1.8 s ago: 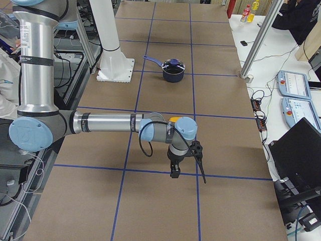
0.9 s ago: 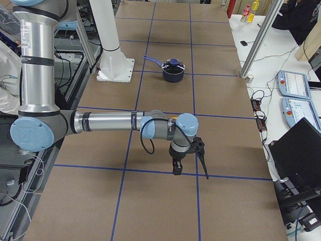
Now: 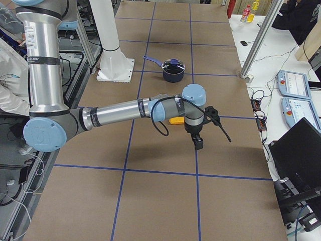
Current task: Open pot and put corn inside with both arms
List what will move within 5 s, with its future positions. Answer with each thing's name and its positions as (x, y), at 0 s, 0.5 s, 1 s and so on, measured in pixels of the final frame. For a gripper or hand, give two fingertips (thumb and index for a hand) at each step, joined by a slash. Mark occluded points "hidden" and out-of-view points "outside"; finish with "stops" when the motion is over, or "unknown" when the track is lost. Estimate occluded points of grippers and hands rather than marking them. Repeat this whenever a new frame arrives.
hand on the left: outside outside outside outside outside outside outside outside (29, 33)/(37, 40) (27, 40)/(37, 44) (25, 48)/(39, 49)
hand on the right: outside outside outside (29, 33)/(36, 42) (30, 33)/(37, 40) (30, 33)/(38, 39) outside outside outside outside (26, 40)/(37, 45)
robot's left gripper: outside outside outside (188, 7)/(186, 11) (189, 23)/(187, 27) (184, 37)/(180, 43) (179, 49)/(177, 55) (176, 57)/(176, 63) (172, 60)/(172, 66) stops
robot's right gripper: (189, 133)/(196, 148) (194, 128)/(202, 143) (195, 122)/(201, 137) (195, 111)/(199, 125) stops

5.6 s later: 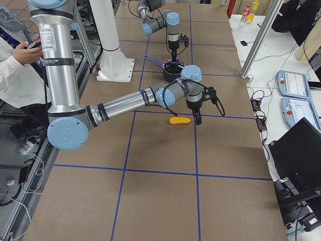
glass lid with blue knob: (174, 65) (175, 57) (177, 43) (179, 33) (178, 31) (177, 30) (177, 32) stops
hand on the left: (28, 42)/(41, 48) (31, 46)/(42, 52) (25, 42)/(40, 46) (22, 40)/(38, 42) (26, 41)/(39, 43) (30, 43)/(39, 44) (30, 46)/(42, 46) stops
hand on the right: (39, 36)/(40, 41) (37, 39)/(41, 44) (34, 38)/(39, 42) (31, 38)/(38, 41) (32, 37)/(39, 41) (33, 37)/(39, 41) (34, 36)/(40, 41) (35, 38)/(40, 42) (35, 39)/(41, 42) (33, 38)/(41, 42) (32, 38)/(41, 41)
robot's left gripper: (173, 62)/(173, 66) (170, 52)/(169, 57) (172, 38)/(170, 42) (180, 26)/(176, 30) (180, 24)/(176, 27) (177, 26)/(173, 29) (176, 27)/(172, 30) (177, 28)/(173, 31) (178, 27)/(173, 31) (181, 22)/(176, 26) (185, 5)/(181, 9)

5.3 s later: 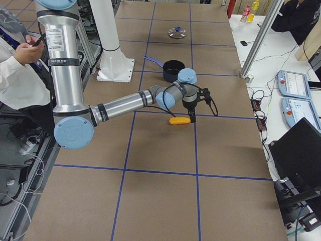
yellow corn cob: (180, 120) (180, 120) (180, 120) (180, 120) (183, 107) (186, 93) (184, 84) (180, 77) (175, 70) stops
robot's right gripper: (190, 109)/(193, 122) (184, 108)/(186, 120) (181, 110)/(183, 121) (181, 116)/(182, 127) (182, 118)/(183, 123) (186, 98)/(187, 103) (188, 74)/(188, 79) (182, 64)/(181, 68) (176, 67)/(175, 70) (175, 68)/(174, 71) (177, 64)/(175, 71)

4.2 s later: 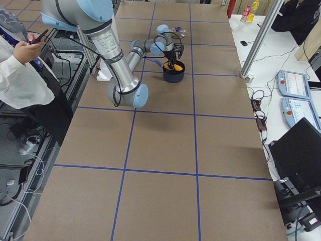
yellow corn cob: (174, 67) (174, 69) (174, 71) stops
hand on the left: (29, 43)/(44, 42) (29, 43)/(43, 42) (29, 43)/(42, 43) (30, 43)/(43, 42) (30, 44)/(43, 41) outside outside outside outside outside (19, 67)/(20, 65)
robot's right gripper: (175, 68)/(174, 71) (176, 67)/(174, 72) (180, 62)/(178, 70) (196, 67)/(195, 77) (208, 96)/(213, 107) (199, 135)/(205, 150) (178, 161)/(182, 179) (175, 164)/(178, 182) (178, 163)/(182, 181) stops

